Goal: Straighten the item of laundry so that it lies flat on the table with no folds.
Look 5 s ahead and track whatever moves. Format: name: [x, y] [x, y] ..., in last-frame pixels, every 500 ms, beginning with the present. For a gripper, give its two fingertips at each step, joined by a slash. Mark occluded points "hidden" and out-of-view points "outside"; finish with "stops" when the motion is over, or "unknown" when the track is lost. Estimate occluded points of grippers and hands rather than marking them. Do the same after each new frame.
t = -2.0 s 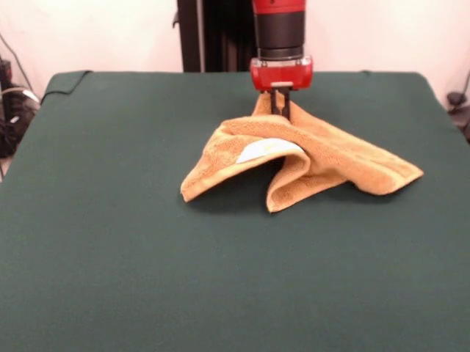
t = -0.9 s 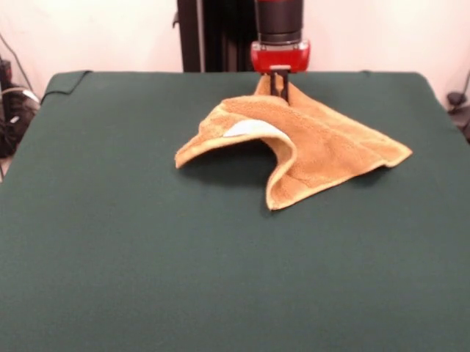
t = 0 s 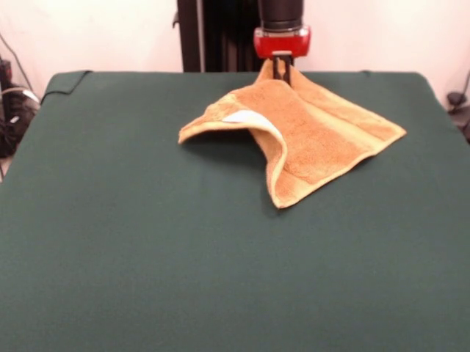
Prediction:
gripper: [285, 90]/[285, 90] [288, 88]/[282, 88] [295, 86]/[275, 86] [294, 85]/[274, 85] [279, 83]/[258, 80] [282, 70]/[259, 66] [297, 56]/[271, 52] [301, 85]/[274, 82] [296, 112]/[267, 109] [278, 113]/[249, 111] [259, 113]/[230, 111]

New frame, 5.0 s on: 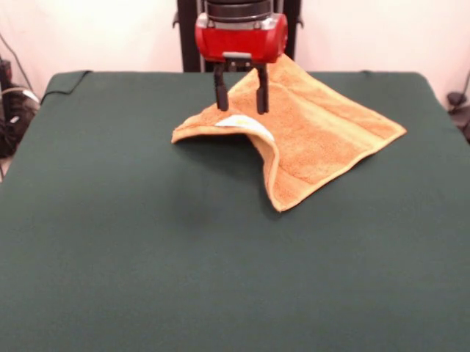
gripper: [261, 113]/[232, 111] [251, 115]/[222, 113] [258, 120]/[229, 119] [269, 128]/[241, 127] [260, 133]/[233, 133] [242, 130]/[215, 130] [237, 122]/[210, 122] [240, 106]/[213, 106] [247, 94]/[221, 94] [248, 95]/[222, 96] [248, 100]/[223, 101]

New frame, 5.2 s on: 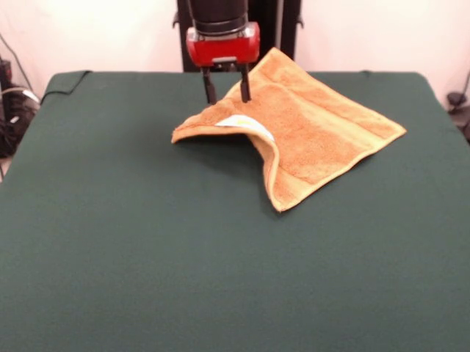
orange towel: [292, 127] [290, 128] [287, 129] [284, 130] [282, 131] stops
gripper: [245, 102]/[221, 103] [247, 108]/[223, 110] [245, 110]/[222, 113] [246, 117]/[224, 120] [241, 127]/[219, 130] [238, 131]/[216, 133] [224, 135]/[199, 137] [210, 141]/[185, 142] [219, 143]/[194, 144] [240, 135]/[214, 136] [265, 137]/[242, 140]

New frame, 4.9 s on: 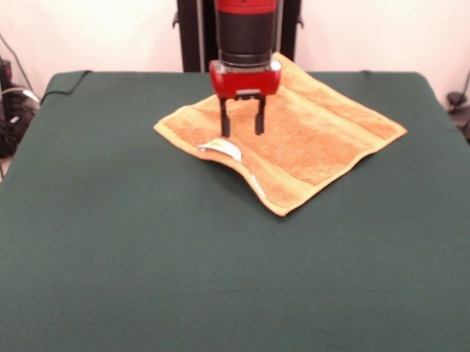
gripper: [259, 135]/[235, 137] [279, 149]/[256, 152] [279, 150]/[256, 153] [277, 149]/[254, 150] [239, 122]/[215, 120] [233, 92]/[209, 88] [254, 88]/[230, 85] [276, 98]/[253, 97] [287, 109]/[265, 109] stops

